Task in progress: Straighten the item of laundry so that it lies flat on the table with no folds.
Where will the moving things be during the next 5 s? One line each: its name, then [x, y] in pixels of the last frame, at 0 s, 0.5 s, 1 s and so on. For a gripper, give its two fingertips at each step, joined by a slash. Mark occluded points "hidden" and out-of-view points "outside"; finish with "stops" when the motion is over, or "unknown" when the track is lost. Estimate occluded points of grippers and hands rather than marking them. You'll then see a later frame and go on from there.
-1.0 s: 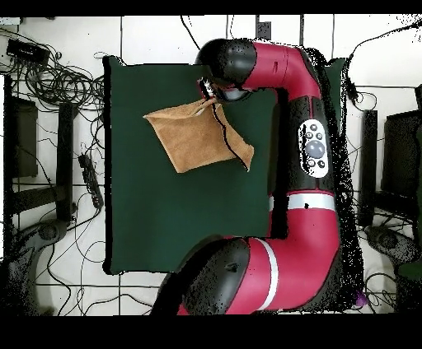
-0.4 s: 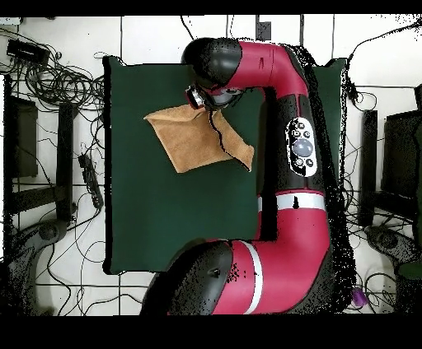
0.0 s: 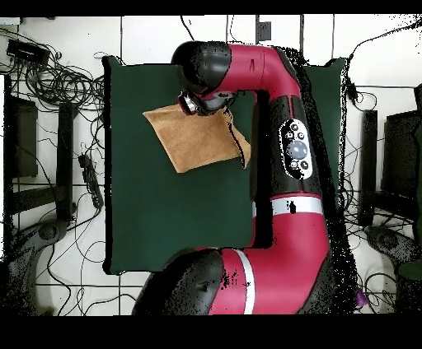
tan towel: [197, 133] [200, 122] stops
gripper: [194, 113]/[207, 107] [182, 120]/[195, 114] [184, 123]/[197, 117] [194, 122]/[207, 116] [200, 121]/[214, 116] [212, 121]/[226, 116] [226, 122]/[240, 118] [241, 123]/[255, 118] [254, 136]/[267, 132] [261, 145]/[275, 142] [256, 145]/[270, 146]

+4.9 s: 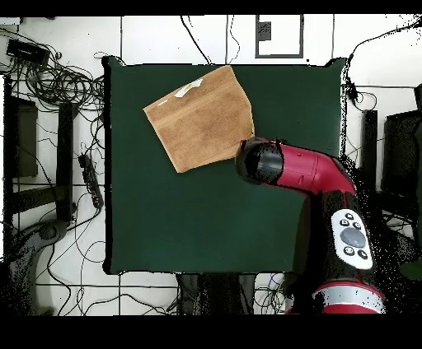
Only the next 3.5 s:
gripper: [259, 145]/[273, 144] [244, 147]/[257, 152] [241, 153]/[252, 160] [250, 157]/[261, 164] [249, 160]/[259, 167] [248, 160]/[258, 167] [246, 159]/[256, 166] [245, 159]/[255, 166]

